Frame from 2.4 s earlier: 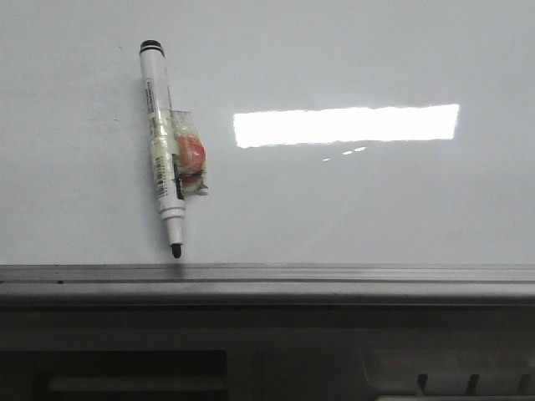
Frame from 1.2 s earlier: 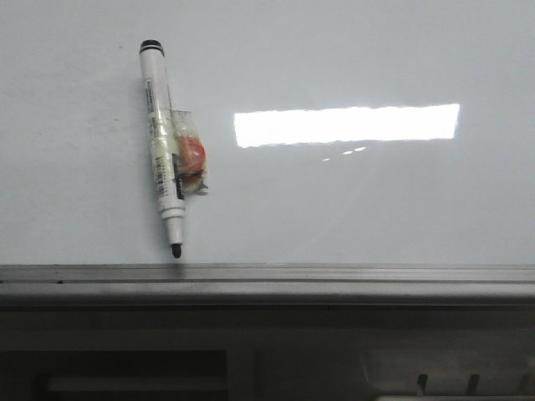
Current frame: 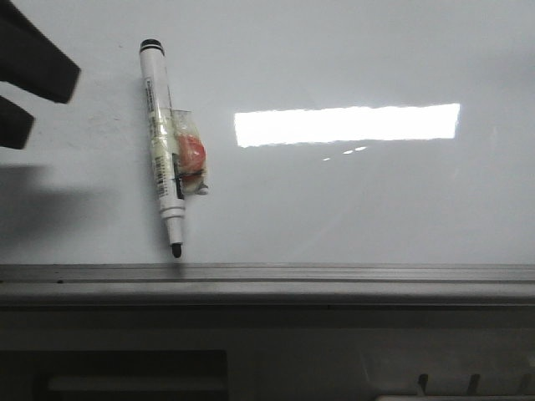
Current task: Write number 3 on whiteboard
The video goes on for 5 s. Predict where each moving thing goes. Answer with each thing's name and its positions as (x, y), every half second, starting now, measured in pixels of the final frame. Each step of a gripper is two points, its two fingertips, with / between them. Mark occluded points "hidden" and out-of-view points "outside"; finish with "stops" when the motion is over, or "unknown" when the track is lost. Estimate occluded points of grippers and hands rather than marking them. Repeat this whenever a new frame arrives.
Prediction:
white marker with taped red magnet: (165, 147) (165, 147) (201, 67) (142, 28) (124, 14) (134, 16) (168, 10) (240, 5) (298, 5) (285, 36) (344, 41)
black robot gripper: (74, 85)/(28, 134) (212, 170)/(155, 195) (222, 122)/(189, 125) (130, 84)/(136, 64) (97, 73)/(121, 44) (103, 79)/(130, 49) (109, 74)/(138, 45) outside outside (274, 25)/(306, 20) (346, 24)/(380, 20)

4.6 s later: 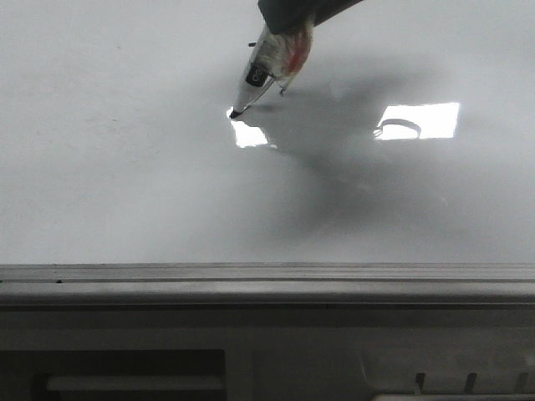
white marker with taped red magnet: (279, 43) (360, 40) (286, 159) hidden hidden hidden (72, 4) (102, 20) (107, 65) (109, 78) (109, 82)
black robot gripper: (274, 25)/(306, 20) (364, 23)/(398, 20) (274, 145)/(313, 144) outside outside outside outside (108, 30)/(78, 38) (121, 105)/(93, 117) (132, 117)/(104, 129) outside

